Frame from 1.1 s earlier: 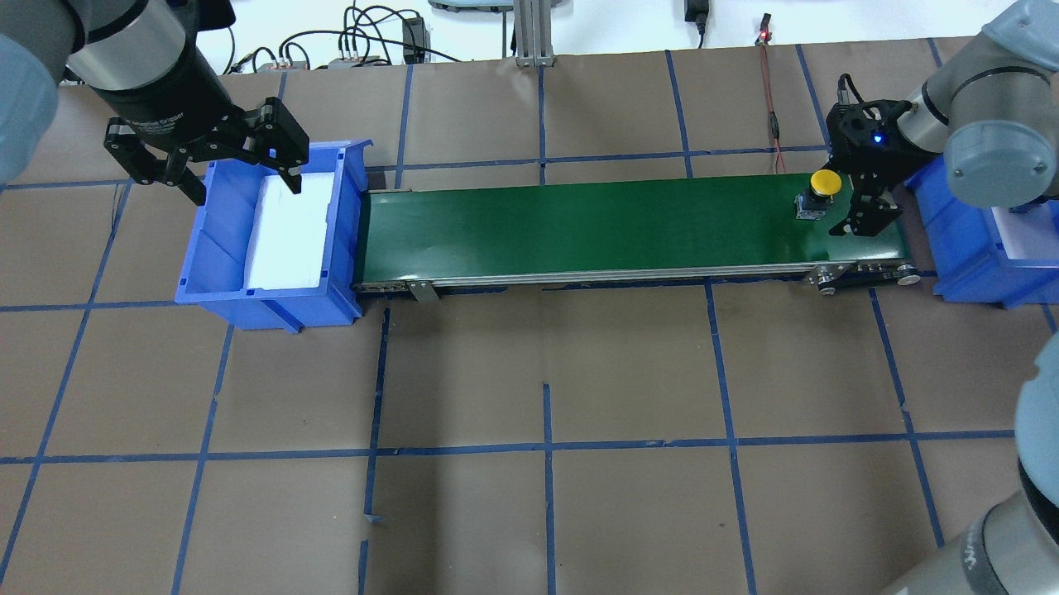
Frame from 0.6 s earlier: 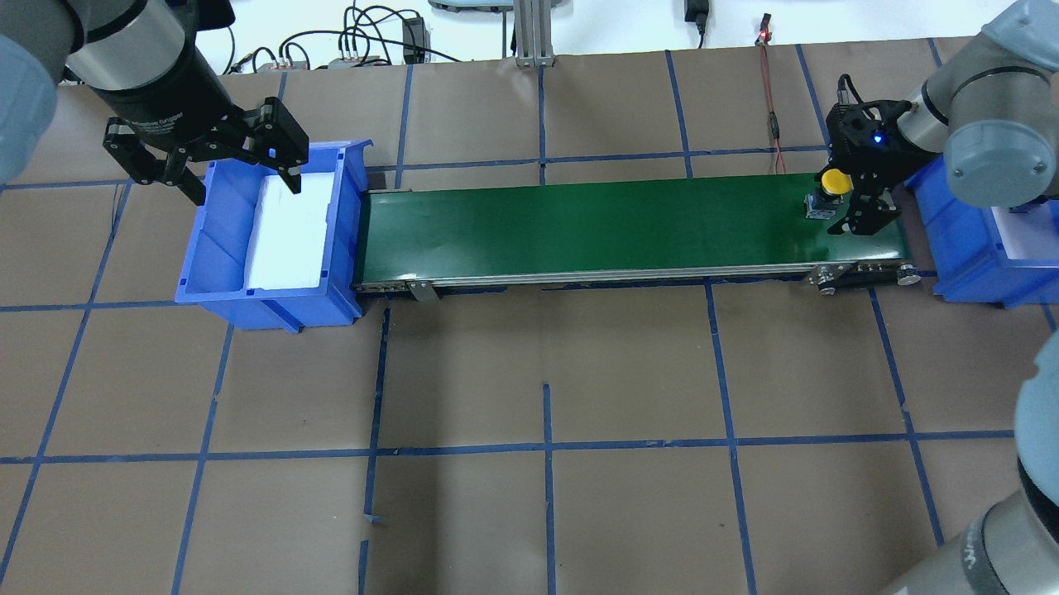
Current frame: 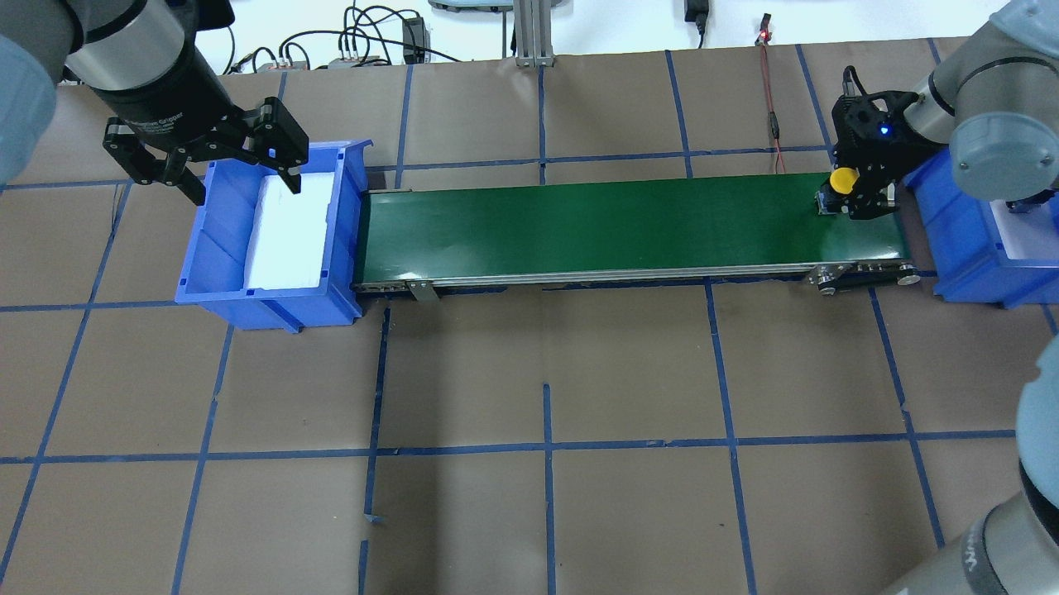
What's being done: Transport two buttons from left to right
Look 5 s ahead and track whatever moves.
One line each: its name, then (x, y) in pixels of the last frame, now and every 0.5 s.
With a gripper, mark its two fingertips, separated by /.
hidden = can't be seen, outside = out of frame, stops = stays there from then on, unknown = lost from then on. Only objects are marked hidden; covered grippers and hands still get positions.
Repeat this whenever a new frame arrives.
yellow-capped push button: (837, 190) (934, 144) (998, 137) (1003, 155) (998, 172) (1000, 178) stops
robot's right gripper: (833, 209)/(828, 188) (922, 148)/(917, 126) (1001, 161)/(996, 139) (995, 173)/(989, 153) (986, 199)/(978, 179) (990, 208)/(978, 179) (1026, 184)/(1008, 131) (1033, 141)/(1030, 83) (942, 117)/(963, 65) (823, 120)/(873, 80) (730, 132)/(807, 110)

